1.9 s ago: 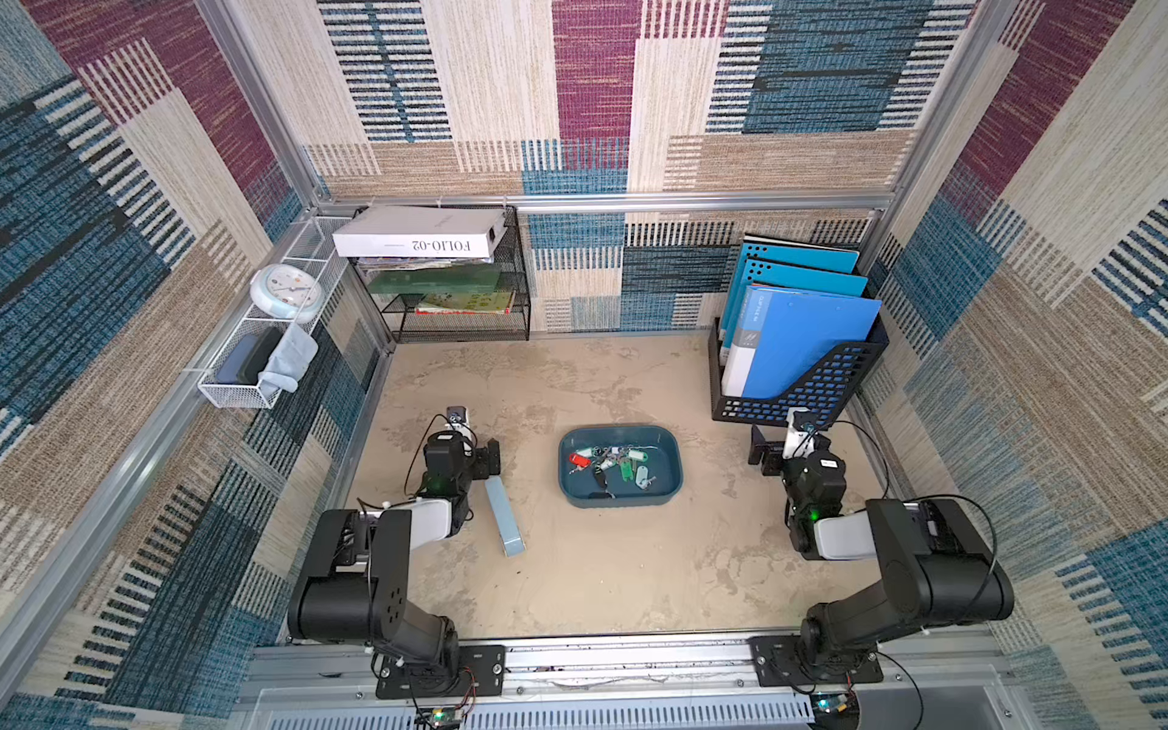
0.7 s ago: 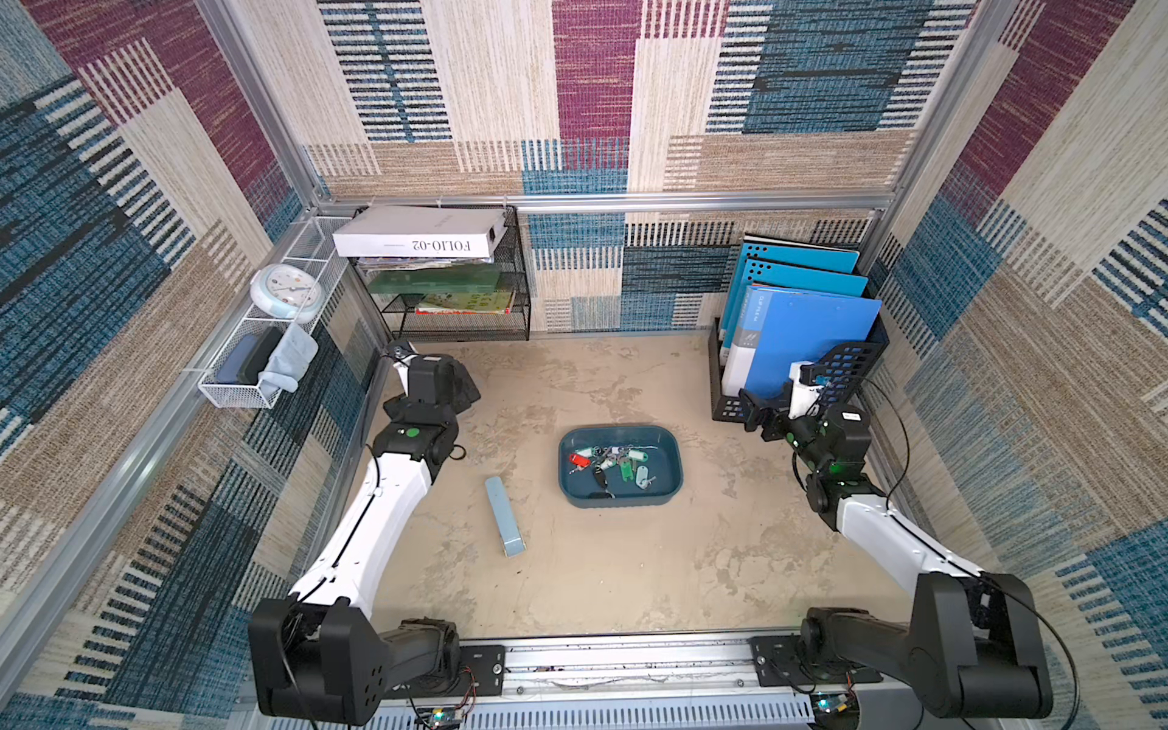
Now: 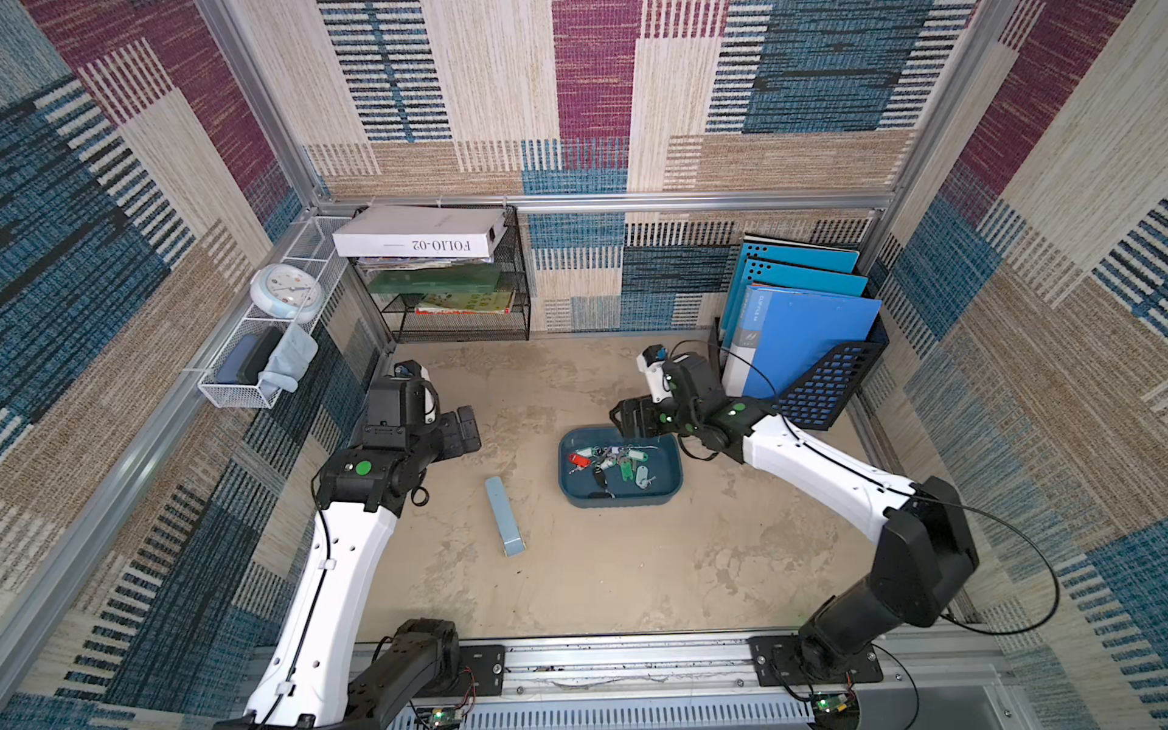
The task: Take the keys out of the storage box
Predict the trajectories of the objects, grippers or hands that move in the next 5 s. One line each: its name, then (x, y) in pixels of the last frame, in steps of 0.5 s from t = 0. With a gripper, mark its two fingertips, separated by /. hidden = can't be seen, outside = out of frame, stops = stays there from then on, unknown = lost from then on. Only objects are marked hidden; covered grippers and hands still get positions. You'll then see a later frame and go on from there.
robot's right gripper: (614, 412)/(654, 404) (603, 452)/(632, 447) (624, 471)/(644, 469) (615, 460)/(631, 458) (621, 455)/(623, 455) (620, 448)/(623, 448) (629, 468)/(637, 466) (633, 470)/(637, 469) (635, 453)/(639, 452) (639, 468)/(651, 465) (640, 461)/(642, 461)

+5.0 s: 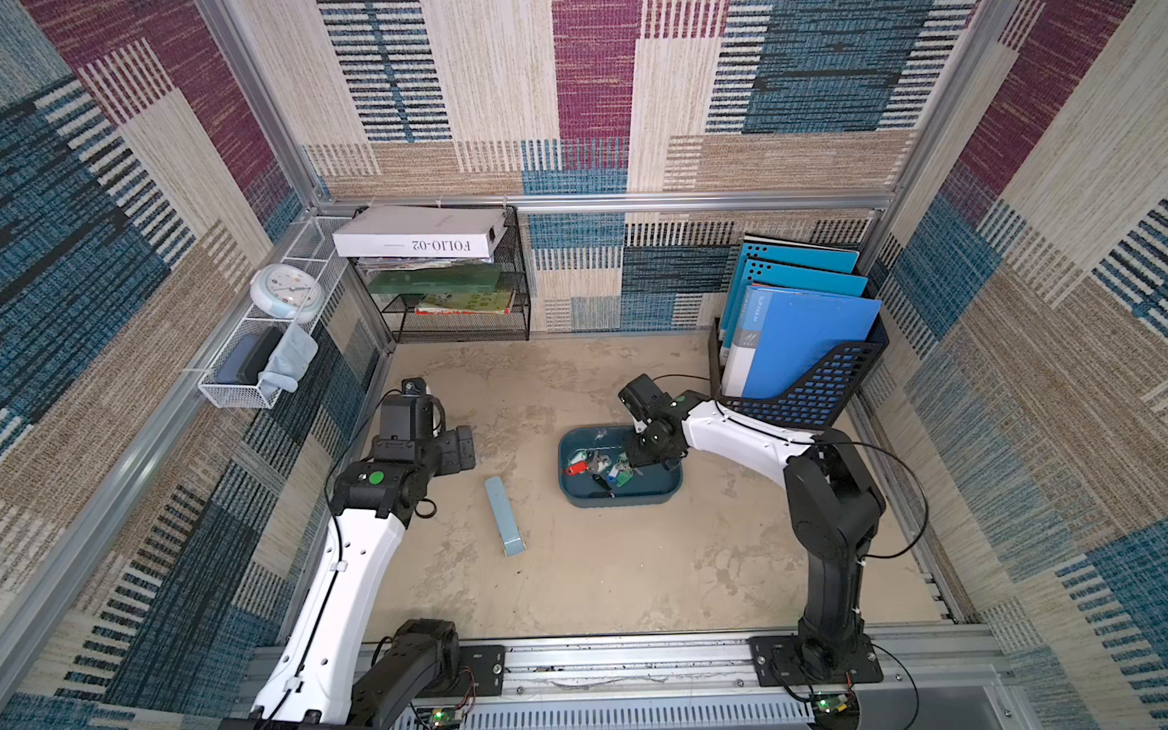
key with light blue tag: hidden (626, 469) (559, 541) (570, 554) stops
key with green tag: (622, 478) (622, 478) hidden hidden (622, 474) hidden (622, 474) (622, 474) (622, 474) (632, 470) (633, 528)
robot's left gripper: (407, 448)/(463, 439) (407, 448)/(463, 439) (409, 448)/(465, 440) (410, 450)/(466, 442) (410, 450)/(466, 442) (410, 450)/(466, 442) (413, 450)/(469, 442) (413, 450)/(469, 442) (413, 450)/(468, 442) (432, 444)/(485, 438) (515, 449)/(562, 451)
robot's right gripper: (639, 457)/(640, 456) (615, 445)/(616, 444) (565, 538)/(565, 536) (577, 558)/(578, 557) (576, 553)/(583, 546) (575, 503)/(594, 488) (608, 455)/(623, 452) (613, 460)/(625, 458) (617, 457)/(618, 456) (619, 442)/(620, 441) (626, 524)/(628, 523)

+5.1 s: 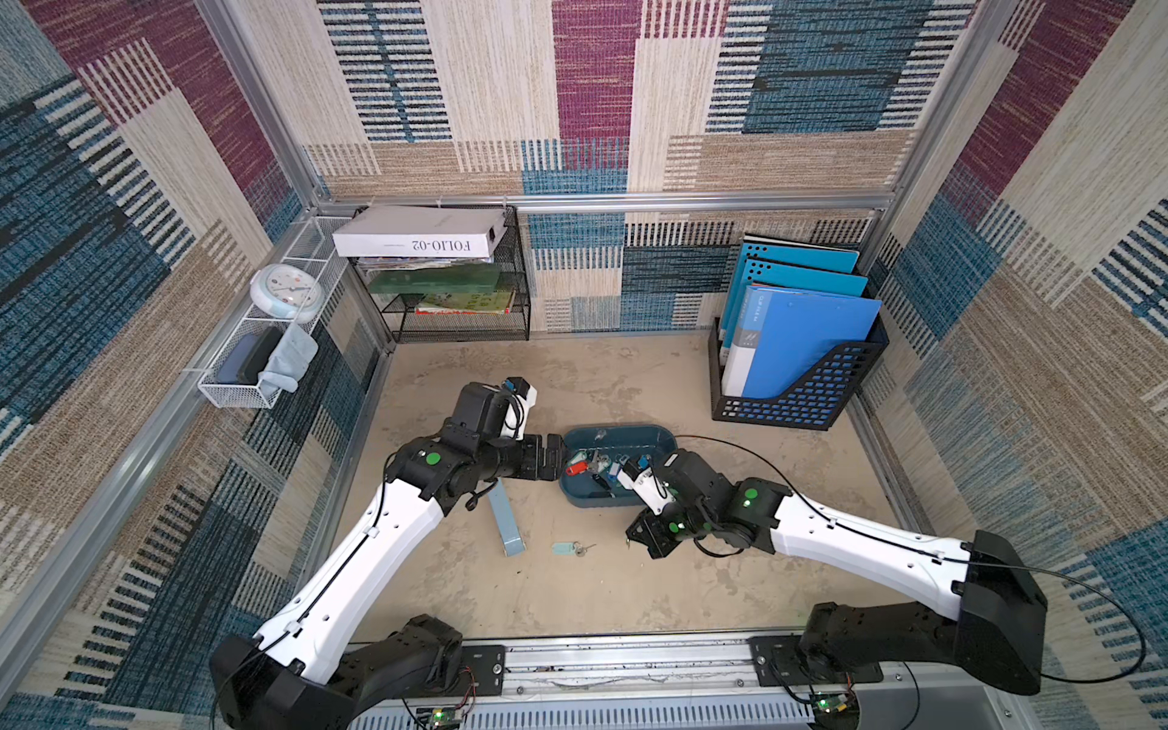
key with green tag: hidden hidden hidden hidden (624, 478) (624, 477) (620, 468) (617, 458) hidden hidden (674, 549)
robot's left gripper: (523, 450)/(570, 453) (529, 457)/(576, 461) (530, 459)/(577, 463) (539, 452)/(585, 458) (585, 454)/(618, 457) (596, 463)/(617, 465) (607, 460)/(608, 460) (609, 444)/(611, 445) (632, 454)/(634, 454) (665, 528)/(667, 529) (670, 537)/(672, 537)
robot's right gripper: (628, 534)/(629, 533) (623, 540)/(624, 539) (625, 538)/(627, 537) (615, 517)/(633, 507) (664, 467)/(710, 455) (672, 466)/(718, 456) (671, 465)/(717, 456) (673, 464)/(719, 455) (697, 450)/(746, 451) (726, 428)/(776, 443) (744, 429)/(791, 449)

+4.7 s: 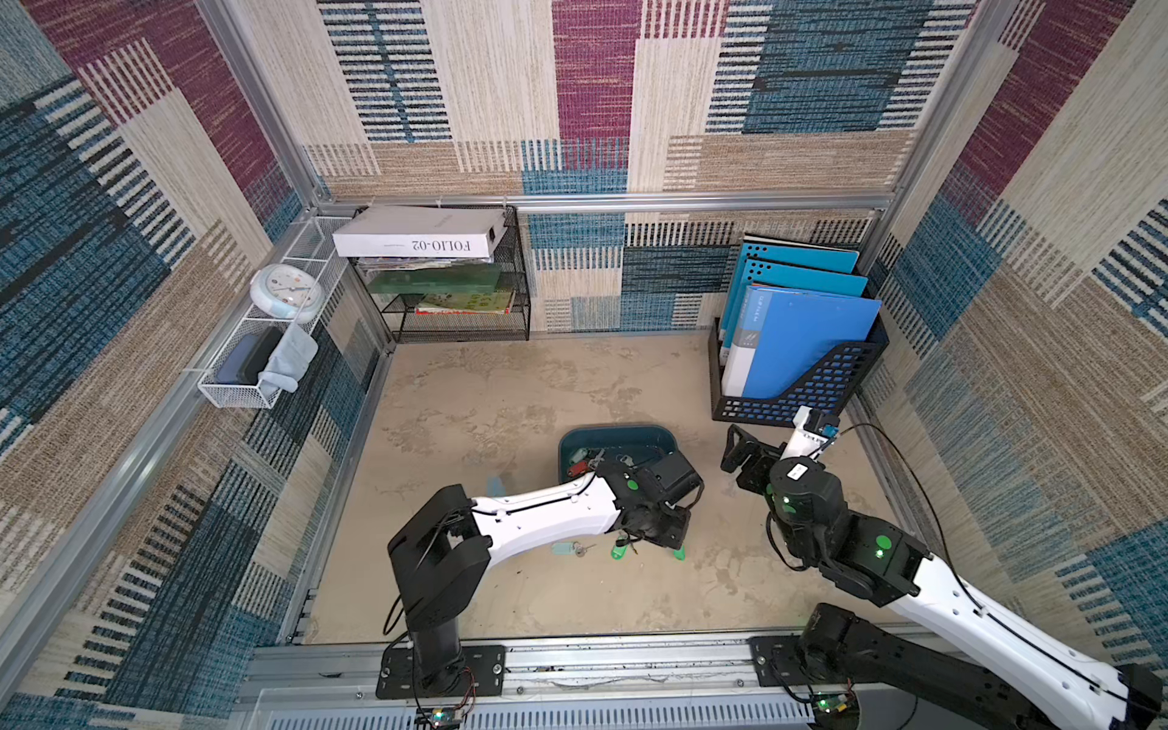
key with dark blue tag: hidden hidden hidden hidden (619, 471) (619, 471) (619, 469) (619, 470) hidden hidden (564, 513)
robot's left gripper: (670, 533)/(672, 534) (671, 537)/(672, 537) (659, 525)/(675, 530) (577, 456)/(626, 461) (504, 449)/(554, 443) (488, 454)/(540, 451) stops
robot's right gripper: (733, 428)/(781, 445) (744, 430)/(791, 450) (746, 432)/(793, 451) (683, 446)/(728, 448) (607, 446)/(645, 441) (604, 457)/(633, 453) (616, 452)/(625, 451) (608, 459)/(636, 455) (614, 467)/(630, 464) (616, 449)/(618, 449) (597, 452)/(599, 452)

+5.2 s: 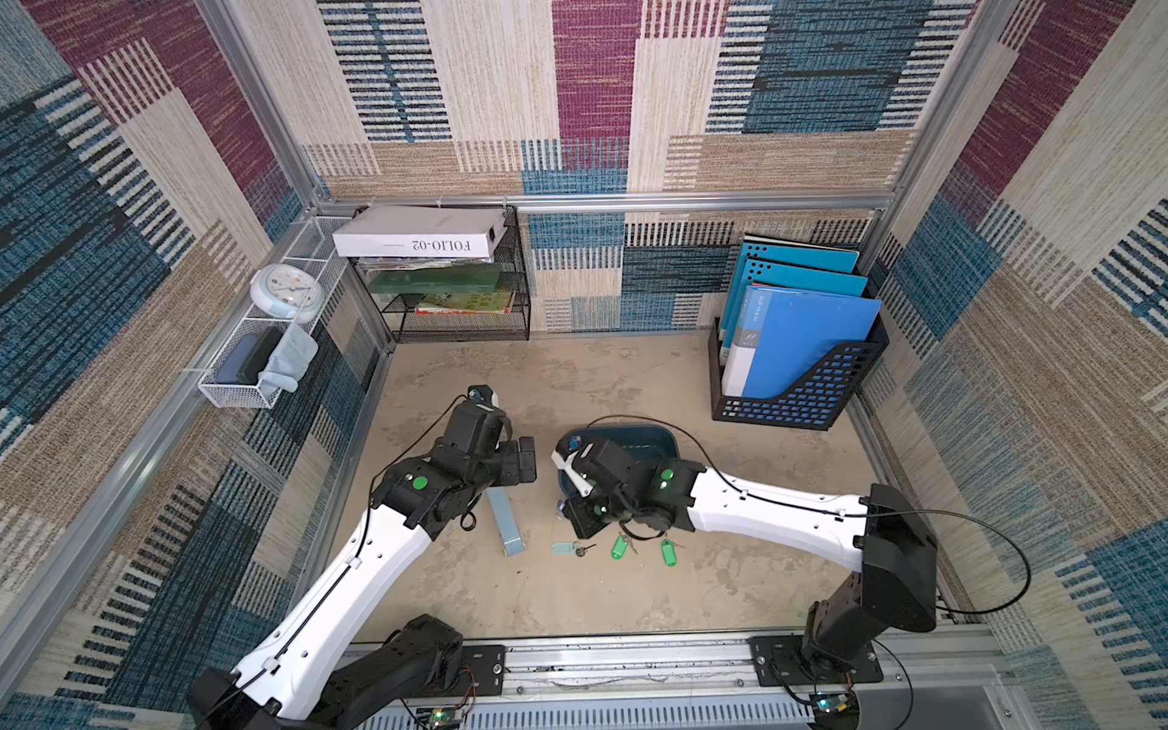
key with dark blue tag: (564, 513) hidden hidden hidden (573, 586) stops
robot's left gripper: (478, 453)/(531, 450) (476, 455)/(530, 451) (474, 456)/(528, 453) (471, 456)/(525, 452) (463, 455)/(518, 450) (445, 460)/(503, 454) stops
robot's right gripper: (567, 510)/(569, 509) (568, 579)/(570, 578) (572, 586)/(574, 584) (562, 569)/(579, 558) (573, 553)/(586, 546) (576, 540)/(580, 538) (573, 534)/(596, 523) (617, 547)/(636, 542) (616, 535)/(626, 532) (595, 475)/(621, 468) (585, 450)/(601, 446)

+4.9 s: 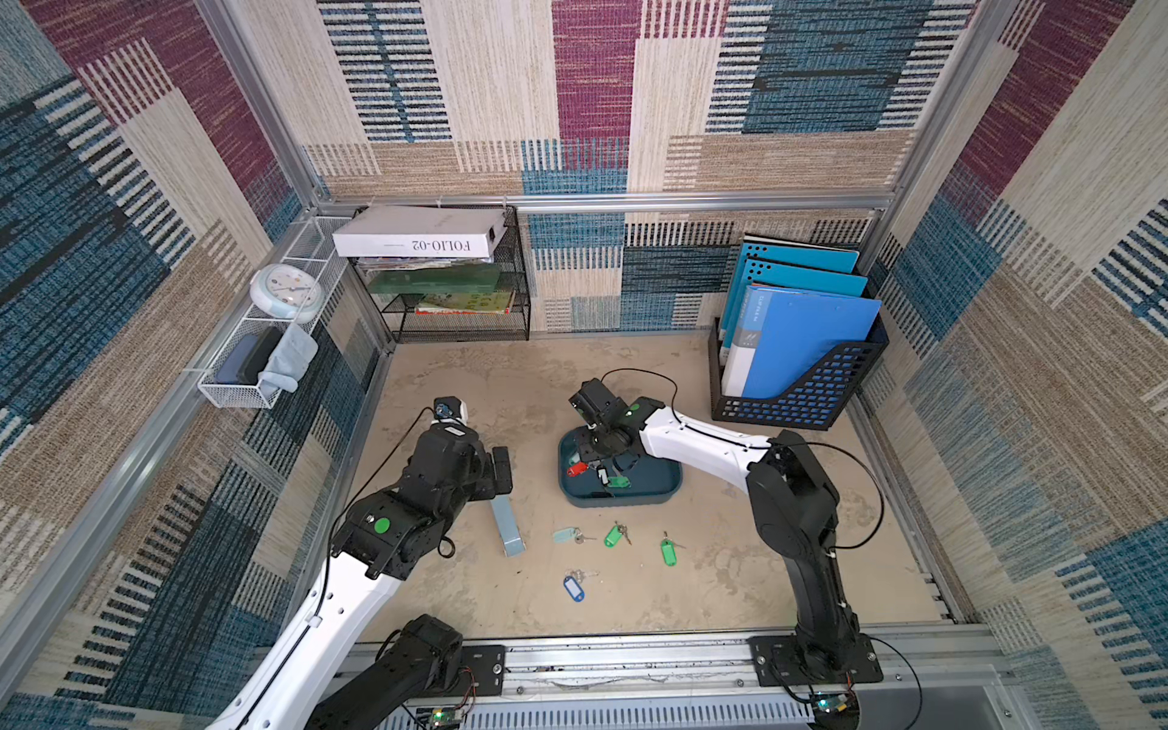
key with black tag: (604, 474) (598, 476) (589, 473) (593, 454) (597, 529) (584, 606) (586, 616) stops
robot's right gripper: (583, 447)/(600, 443) (591, 469)/(608, 464) (596, 462)/(597, 462) (599, 446)/(601, 445) (600, 523)/(601, 522) (586, 604)/(587, 602) (585, 612)/(585, 610) (593, 611)/(599, 598) (577, 595)/(586, 579) (571, 578)/(580, 563) (601, 493)/(616, 483)

